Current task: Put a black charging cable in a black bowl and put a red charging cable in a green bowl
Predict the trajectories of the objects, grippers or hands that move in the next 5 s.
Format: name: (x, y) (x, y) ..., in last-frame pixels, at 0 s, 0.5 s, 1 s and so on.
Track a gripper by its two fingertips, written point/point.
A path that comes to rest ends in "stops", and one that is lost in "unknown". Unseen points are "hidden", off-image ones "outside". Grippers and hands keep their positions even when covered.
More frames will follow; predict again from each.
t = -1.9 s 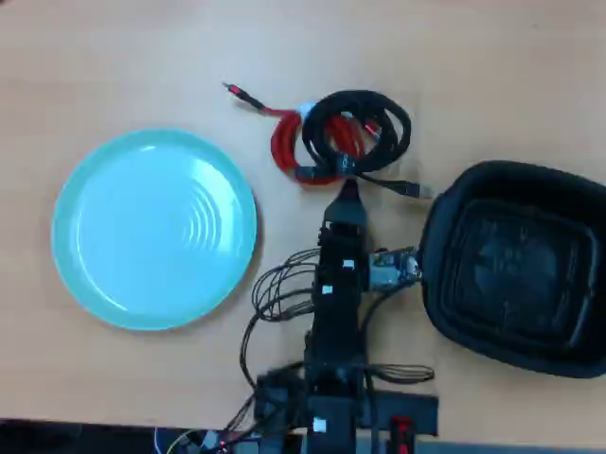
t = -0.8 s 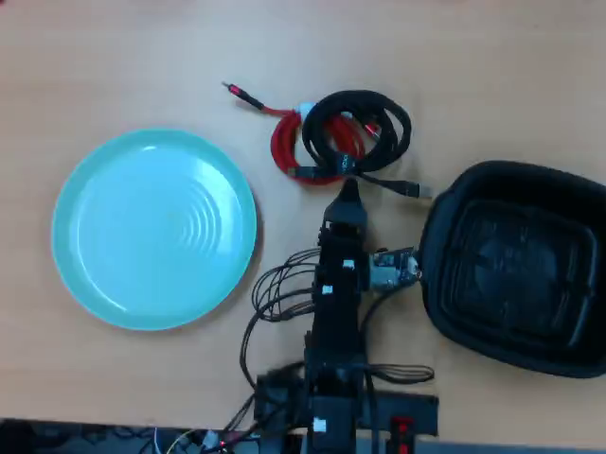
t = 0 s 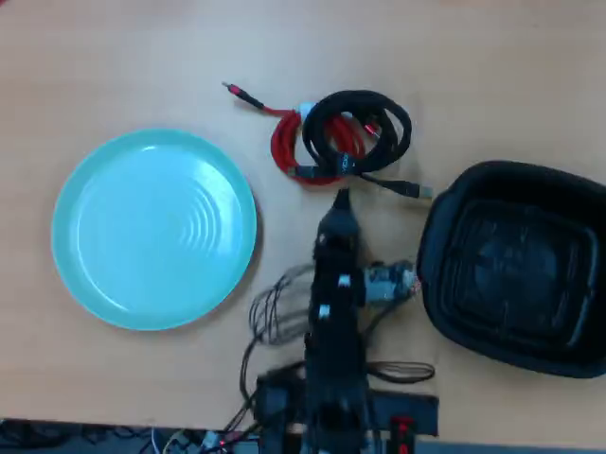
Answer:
black robot gripper: (344, 188)/(344, 193) (314, 171)/(315, 176) (261, 105)/(262, 111) (279, 69)/(280, 76) (340, 112)/(340, 124) (338, 136)/(337, 161) (331, 141)/(331, 179) (329, 137)/(329, 181) (331, 137)/(331, 181) (333, 138)/(333, 181) (336, 144)/(336, 175)

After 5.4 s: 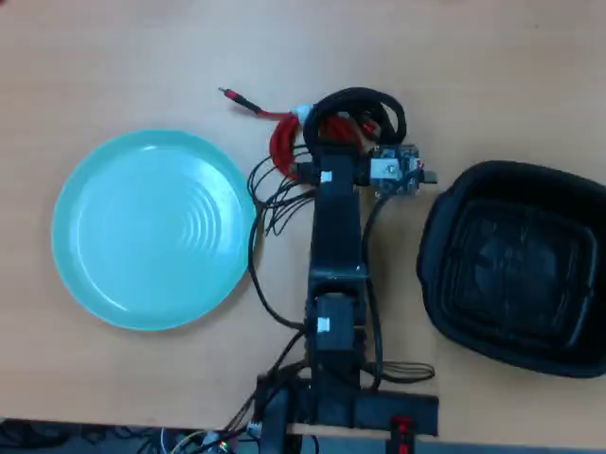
black coiled charging cable: (357, 134) (354, 140) (354, 148) (357, 159) (355, 163) (353, 165) (350, 167) (342, 177) (338, 184) (341, 204) (353, 222)
red coiled charging cable: (310, 144) (303, 148) (300, 149) stops
black robot gripper: (339, 149)/(338, 170) (346, 156)/(345, 171) (352, 163)/(350, 178) (355, 171)/(353, 191) (350, 159)/(347, 188) (342, 143)/(340, 181) (336, 131)/(335, 176) (336, 149)/(336, 172) (338, 160)/(338, 171) (347, 175)/(346, 184) (365, 190)/(363, 199)

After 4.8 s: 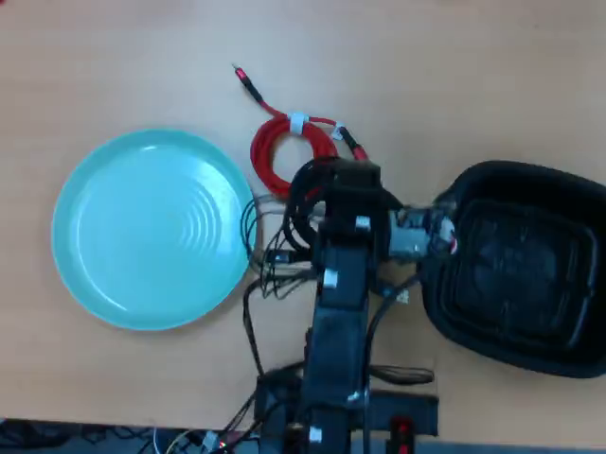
black coiled charging cable: (344, 218) (366, 228) (405, 223) (429, 211) (407, 203) (437, 217) (455, 210) (490, 231) (522, 255) (526, 266) (526, 270)
black square bowl: (519, 268) (519, 268) (531, 276) (550, 290) (550, 290) (550, 290) (550, 290) (550, 290) (550, 289) (548, 282) (545, 278)
black robot gripper: (353, 184)/(352, 194) (383, 199)/(380, 207) (421, 198)/(416, 206) (445, 192)/(439, 200) (425, 180)/(420, 188) (454, 194)/(448, 201) (481, 186)/(475, 194) (519, 216)/(512, 222) (551, 250)/(542, 255) (546, 261)/(537, 265) (552, 260)/(530, 270)

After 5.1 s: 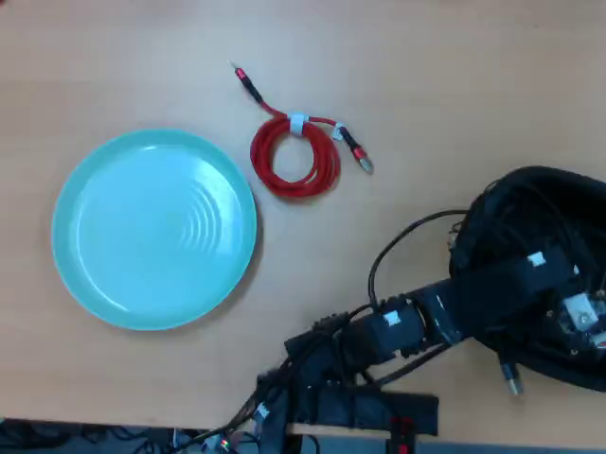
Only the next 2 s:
black coiled charging cable: (526, 270) (529, 275) (532, 279) (535, 283) (536, 287)
black robot gripper: (554, 259)/(528, 270) (563, 274)/(535, 284) (572, 288)/(542, 297) (558, 262)/(531, 273) (478, 111)/(464, 137)

